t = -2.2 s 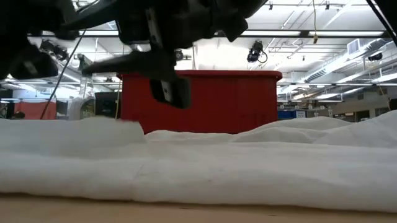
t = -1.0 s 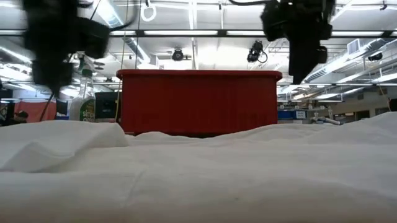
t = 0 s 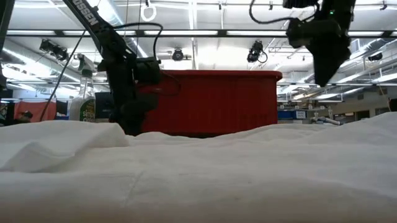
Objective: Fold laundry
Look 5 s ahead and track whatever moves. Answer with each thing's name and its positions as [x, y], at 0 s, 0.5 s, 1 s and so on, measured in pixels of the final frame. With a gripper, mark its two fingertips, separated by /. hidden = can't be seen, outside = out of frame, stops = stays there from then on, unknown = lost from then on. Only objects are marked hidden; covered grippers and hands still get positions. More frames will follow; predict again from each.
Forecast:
white button-up shirt: [198, 174] [198, 174] [198, 174] [198, 174] [198, 174] [197, 168] [191, 157] [192, 157] [191, 156] [194, 155] [196, 151]
robot's left gripper: [131, 149]/[136, 149] [132, 153]/[132, 153] [132, 153]/[132, 153] [136, 152]/[136, 152] [133, 142]/[133, 142] [120, 97]/[120, 97] [128, 48]/[128, 48] [124, 49]/[124, 49] [115, 53]/[115, 53] [102, 62]/[102, 62] [82, 59]/[82, 58]
robot's right gripper: [315, 84]/[320, 87] [342, 95]/[349, 94] [370, 119]/[381, 116] [373, 133]/[384, 130] [379, 131]/[379, 131] [367, 86]/[367, 86] [361, 93]/[361, 92] [361, 126]/[359, 120] [365, 131]/[362, 128] [367, 112]/[367, 112] outside

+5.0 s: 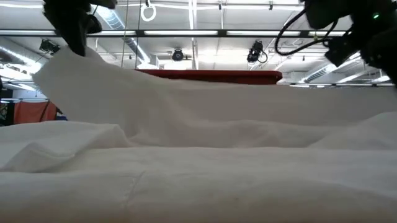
white button-up shirt: [196, 151] [193, 155] [190, 160] [188, 165] [187, 168] [187, 168] [187, 168] [179, 162] [167, 150] [162, 141] [161, 137]
robot's left gripper: [82, 59]/[82, 58] outside outside outside [21, 31]/[8, 16] outside outside outside outside [29, 46]/outside [51, 62]/[34, 35]
robot's right gripper: outside outside outside outside [114, 15]/[126, 40] [18, 60]/[44, 78] [2, 75]/[30, 91] outside/[10, 132] [78, 32]/[79, 33] [121, 29]/[121, 29] [102, 7]/[102, 8]

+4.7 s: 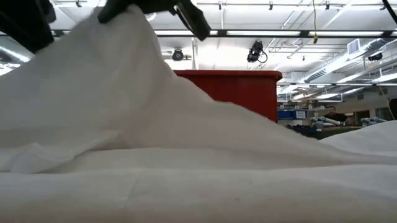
white button-up shirt: [164, 142] [159, 133] [157, 133] [157, 137] [155, 139] [163, 149] [163, 145] [172, 154] [184, 166] [190, 167] [185, 168]
robot's left gripper: [57, 67]/[40, 41] [56, 56]/[49, 49] outside outside outside outside outside outside [81, 96]/[81, 96] [68, 81]/[60, 71] [94, 71]/[79, 61]
robot's right gripper: [107, 20]/[108, 20] [107, 3]/[107, 3] outside outside outside [130, 102]/[131, 102] [31, 37]/[32, 38] [101, 99]/[102, 99] [171, 136]/[172, 136] [213, 155]/[230, 155] [193, 131]/[218, 133]

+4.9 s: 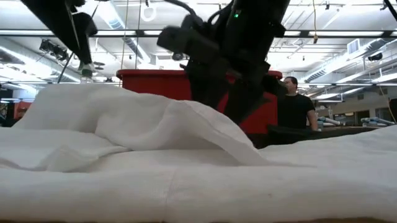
white button-up shirt: [185, 168] [185, 168] [176, 160] [181, 167] [188, 172] [209, 168] [227, 165] [244, 163] [260, 160] [264, 160] [264, 160]
robot's left gripper: [88, 64]/[74, 51] [85, 113]/[65, 106] outside outside outside [19, 179]/[19, 179] [105, 159]/[106, 159] [113, 134]/[114, 134] [123, 98]/[124, 89] [140, 18]/outside outside
robot's right gripper: [195, 132]/[221, 135] [186, 111]/[205, 115] [199, 78]/[217, 89] [188, 63]/[207, 83] [281, 118]/[296, 119] outside outside [304, 106]/[312, 107] [336, 43]/[333, 53] outside outside

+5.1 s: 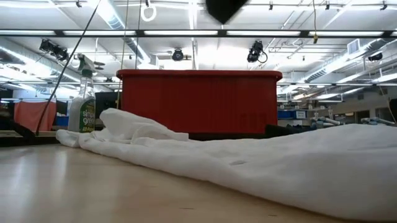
white button-up shirt: [264, 160] [264, 160] [265, 161] [265, 162] [257, 161] [264, 159] [251, 158] [252, 160] [257, 164] [263, 168] [276, 138]
robot's left gripper: outside outside outside outside outside [296, 174]/outside outside outside outside stops

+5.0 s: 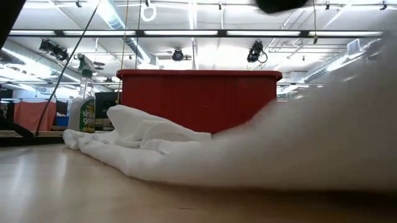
white button-up shirt: [276, 138] [219, 124] [189, 125] [155, 115] [144, 136] [140, 141] stops
robot's left gripper: outside [174, 55]/[174, 55] [165, 57]/[165, 57] [139, 56]/[139, 56] [99, 110]/[102, 110] [83, 100]/[102, 102] [70, 95]/[99, 88] [85, 99]/[110, 87] [109, 62]/[114, 18] [72, 120]/[62, 90] [129, 85]/[136, 66]
robot's right gripper: outside [329, 74]/[328, 74] [224, 79]/[224, 79] [209, 95]/[209, 95] [191, 102]/[191, 103] [187, 95]/[198, 111] [219, 114]/[229, 127] [139, 44]/[142, 65] [188, 30]/[182, 55] [277, 79]/[239, 86] [280, 127]/[253, 126]

